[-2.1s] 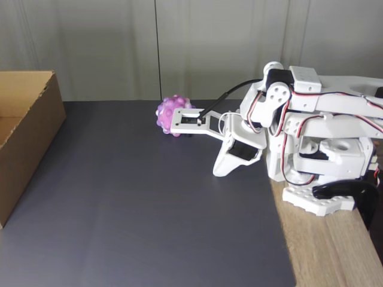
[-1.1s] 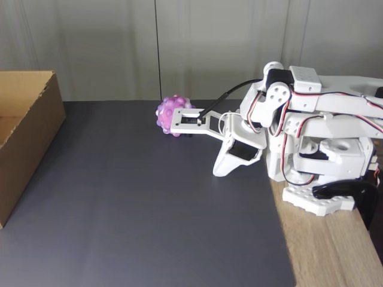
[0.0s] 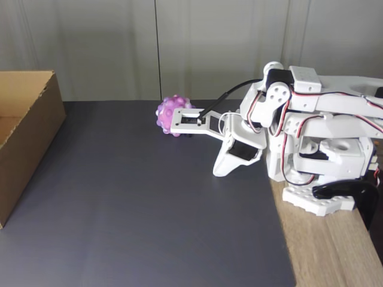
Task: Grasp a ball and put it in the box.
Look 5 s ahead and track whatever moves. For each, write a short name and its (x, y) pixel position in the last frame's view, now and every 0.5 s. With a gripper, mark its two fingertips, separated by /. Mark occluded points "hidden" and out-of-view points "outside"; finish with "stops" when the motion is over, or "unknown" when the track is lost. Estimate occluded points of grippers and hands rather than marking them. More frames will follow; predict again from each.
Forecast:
gripper: (141, 99)/(141, 99) (141, 99)/(141, 99) (141, 99)/(141, 99) (143, 93)/(143, 94) (142, 87)/(142, 87) (144, 30)/(144, 30) outside outside outside/(141, 27) (134, 10)/(138, 43) (131, 24)/(134, 49)

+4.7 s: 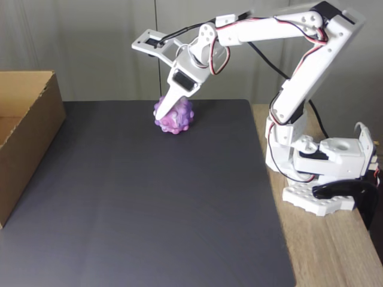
pink and purple bumpy ball: (174, 114) (175, 115) (175, 115) (160, 101) (144, 87) (95, 49) (29, 25) hidden (0, 91) hidden hidden
gripper: (133, 13)/(137, 45) (130, 25)/(134, 50) (126, 31)/(127, 38) (121, 19)/(122, 28) outside outside outside outside outside outside outside

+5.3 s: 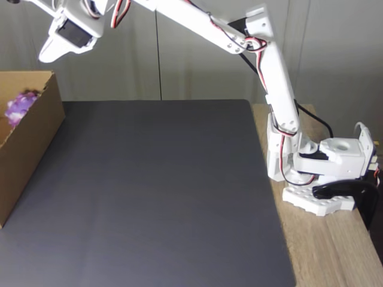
pink and purple bumpy ball: (25, 111) (5, 124) (0, 131) hidden hidden hidden hidden hidden hidden hidden hidden
gripper: outside outside outside outside outside outside (143, 15)/(143, 15) (137, 44)/(137, 44) (137, 77)/(137, 77) (140, 104)/(140, 104) (140, 105)/(140, 106)

